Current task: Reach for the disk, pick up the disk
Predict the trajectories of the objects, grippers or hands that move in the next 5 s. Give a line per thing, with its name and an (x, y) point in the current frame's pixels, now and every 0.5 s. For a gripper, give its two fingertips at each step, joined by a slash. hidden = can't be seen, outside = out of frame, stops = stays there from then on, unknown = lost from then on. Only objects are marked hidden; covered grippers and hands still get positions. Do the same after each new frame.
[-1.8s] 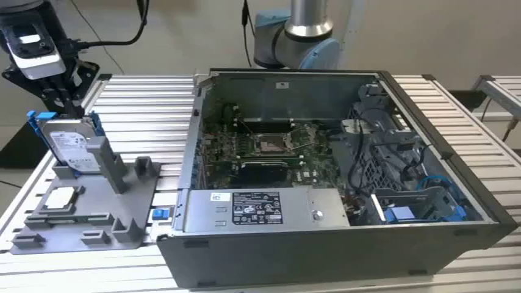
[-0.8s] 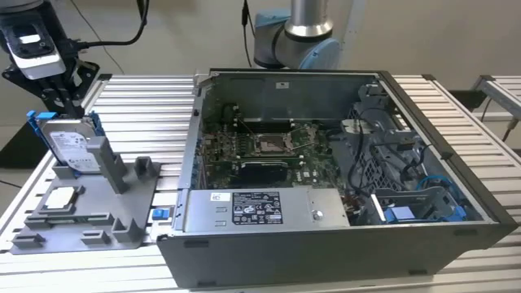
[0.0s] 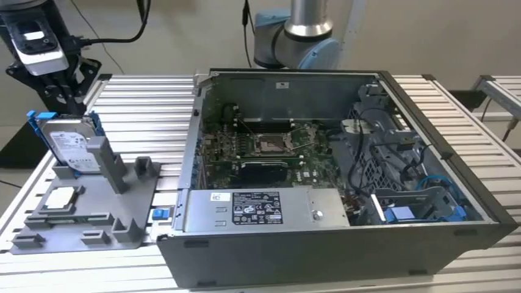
gripper: (82, 113)/(82, 113) (78, 109)/(78, 109) (65, 109)/(65, 109) (51, 109)/(51, 109) (43, 109)/(43, 109) stops

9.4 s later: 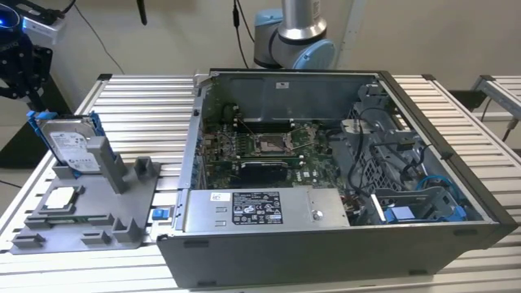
gripper: (40, 111)/(40, 111) (40, 111)/(40, 111) (40, 112)/(40, 112) (40, 112)/(40, 112) (41, 112)/(41, 112) (41, 111)/(41, 111) (51, 92)/(21, 121) (51, 92)/(20, 121) (53, 92)/(23, 122) (56, 95)/(27, 125) (57, 99)/(30, 129)

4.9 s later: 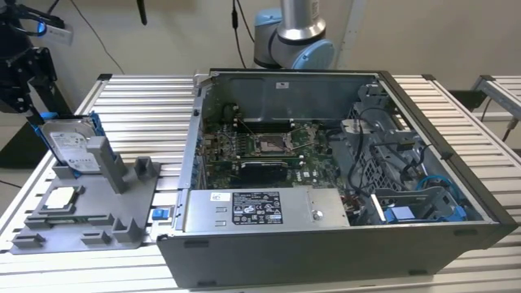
gripper: (57, 99)/(30, 128) (58, 103)/(33, 132) (60, 106)/(36, 136) (62, 110)/(40, 140) (62, 110)/(40, 140) (63, 111)/(41, 142) (64, 114)/(43, 144) (66, 116)/(45, 147) (68, 119)/(48, 150) stops

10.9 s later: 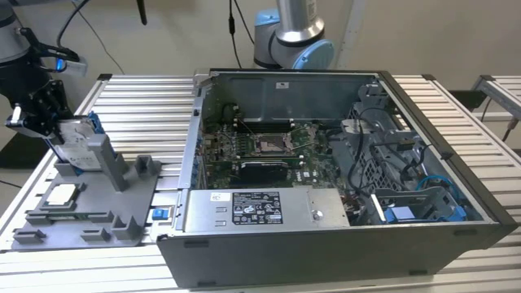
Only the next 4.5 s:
hard disk in blue caddy: (77, 143) (76, 142) (76, 141) (75, 140) (74, 139) (74, 138) (73, 137) (72, 135) (70, 131) (68, 127)
gripper: (63, 140)/(63, 140) (63, 140)/(63, 140) (63, 139)/(63, 139) (62, 138)/(62, 138) (61, 137)/(61, 137) (60, 136)/(60, 136) (60, 135)/(60, 135) (58, 133)/(58, 133) (56, 129)/(56, 129) (52, 124)/(52, 124)

